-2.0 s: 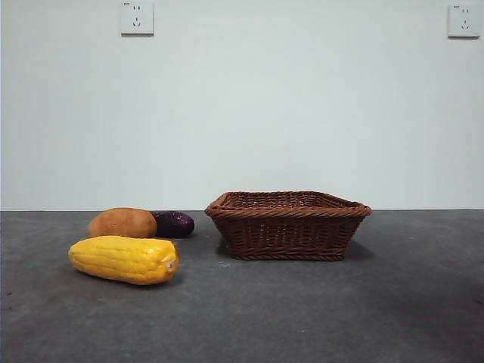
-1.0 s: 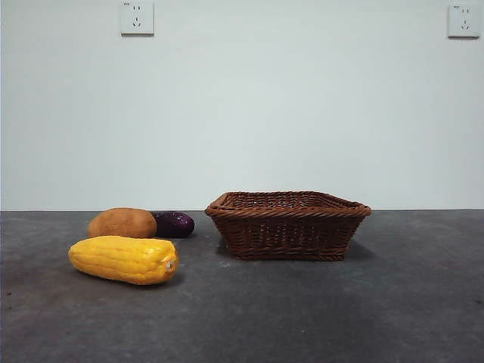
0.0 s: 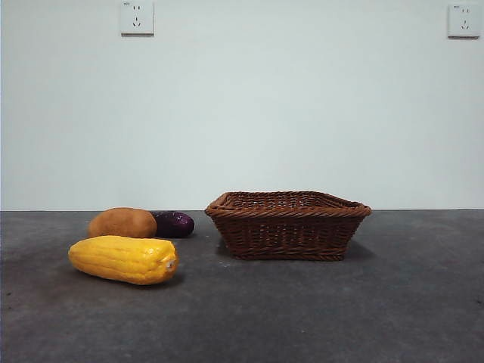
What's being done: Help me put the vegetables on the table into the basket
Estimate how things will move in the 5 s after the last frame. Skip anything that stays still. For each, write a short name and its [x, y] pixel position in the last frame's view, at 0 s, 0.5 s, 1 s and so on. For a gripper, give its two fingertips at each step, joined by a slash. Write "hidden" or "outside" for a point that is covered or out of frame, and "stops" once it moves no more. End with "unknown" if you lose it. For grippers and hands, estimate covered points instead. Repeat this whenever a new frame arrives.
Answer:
brown wicker basket: [288, 225] [288, 225] [288, 225] [288, 225] [288, 225] [301, 207] [320, 110] [351, 24] [358, 11] [355, 3] [352, 2]
left gripper: outside outside outside outside outside outside [2, 77]/[38, 29] [23, 177]/[99, 130] [55, 235]/[145, 197] [56, 237]/[155, 208] [53, 235]/[150, 210]
right gripper: outside outside [337, 95]/[391, 123] [312, 181]/[357, 193] [324, 200]/[346, 204] [331, 189]/[339, 189] [334, 108]/[343, 108] outside outside outside outside

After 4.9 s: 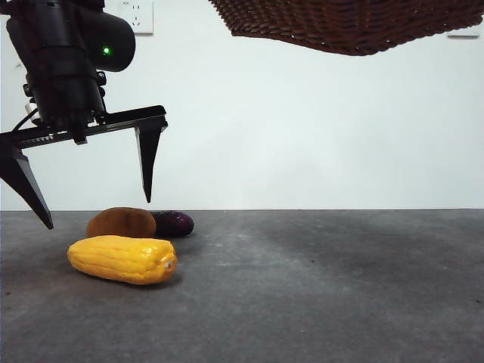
brown wicker basket: [352, 2] [352, 2] [359, 20] [366, 120] [340, 180] [328, 189] [327, 190] [327, 179] [350, 151] [363, 141] [362, 141]
yellow corn cob: [123, 259] [123, 259] [133, 260] [131, 175] [242, 62] [293, 134] [293, 168] [291, 167] [322, 141] [340, 133] [340, 132]
brown potato: [122, 228] [122, 228] [122, 228] [122, 228] [122, 228] [122, 228] [122, 228] [122, 228] [122, 228] [123, 226] [136, 226]
left gripper: [51, 228]/[149, 203] [61, 263]/[155, 236] [97, 266]/[154, 247] [116, 166]/[156, 162] [222, 57]/[264, 38] [269, 136]/[311, 121] [204, 98]/[257, 67] [105, 84]/[149, 68] [101, 169]/[114, 175] [128, 211]/[134, 221] [136, 224]/[143, 239]
right gripper: outside outside outside [377, 116]/[386, 118] [355, 145]/[364, 146] [342, 153]/[352, 153] [340, 153]/[350, 154] [338, 143]/[349, 144] [365, 115]/[376, 116] [378, 106]/[388, 107] [376, 106]/[386, 107]

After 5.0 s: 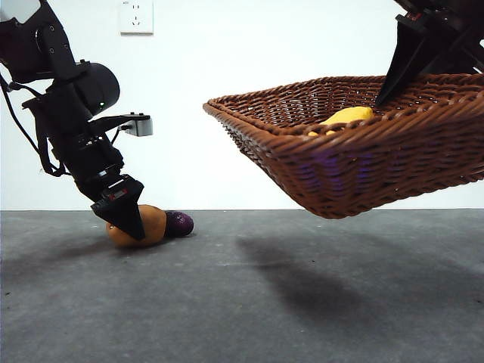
brown wicker basket: [362, 141] [362, 140] [359, 159] [310, 177] [312, 180] [311, 175] [364, 68] [390, 63] [407, 61] [411, 63] [412, 63]
yellow corn cob: [340, 132] [340, 133] [337, 149] hidden [272, 169] hidden hidden hidden [432, 48] [438, 50] [443, 52]
brown potato: [136, 226] [131, 222] [122, 94] [239, 64] [242, 141] [240, 145] [308, 38] [345, 32] [369, 31] [373, 34] [376, 36]
purple eggplant: [156, 224] [156, 224] [156, 224] [156, 224] [156, 224] [156, 224] [156, 224] [156, 224] [156, 224] [156, 224] [167, 224]
left gripper: [136, 224]/[142, 240] [124, 213]/[150, 225] [111, 88]/[145, 93] [216, 57]/[265, 60] [231, 142]/[275, 145] [165, 59]/[220, 45] [103, 124]/[164, 104] [118, 182]/[175, 159] [129, 225]/[184, 201] [138, 235]/[184, 213] [154, 230]/[182, 215]
right gripper: [376, 106]/[386, 107] [375, 106]/[386, 108] [372, 125]/[383, 126] [320, 138]/[330, 139] [320, 142]/[330, 143] [320, 138]/[331, 139] [394, 31]/[405, 33] [422, 14]/[433, 15] [441, 5]/[451, 6] stops

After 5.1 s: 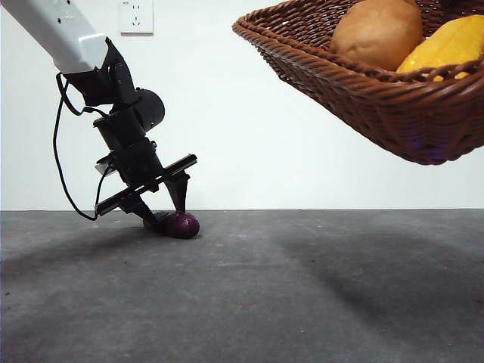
brown wicker basket: [412, 64] [392, 124] [350, 199] [266, 215] [264, 232] [266, 235] [301, 156] [389, 188] [408, 233] [408, 240] [408, 240]
yellow corn cob: [444, 52] [414, 117] [320, 193] [239, 209] [233, 228] [237, 240] hidden hidden hidden hidden hidden
brown potato: [377, 36] [357, 101] [284, 174] [210, 184] [204, 201] [199, 205] [241, 133] [339, 171] [358, 209] [358, 216] [358, 216]
purple eggplant: [172, 225] [131, 119] [126, 45] [238, 78] [265, 133] [267, 196] [294, 136] [384, 172] [401, 218] [401, 226] [401, 226]
left gripper: [160, 229]/[182, 216] [121, 124]/[142, 117] [112, 51]/[143, 37] [222, 93]/[250, 61] [251, 151]/[279, 116] [256, 140]/[296, 78] outside outside outside outside outside
right gripper: [443, 8]/[454, 9] [422, 70]/[433, 72] [376, 158]/[385, 160] [314, 176]/[324, 178] [309, 186]/[319, 188] [307, 188]/[317, 189] [335, 124]/[344, 126] [412, 160]/[420, 163] [433, 216]/[442, 217] [424, 201]/[458, 209] [445, 32]/[463, 47]

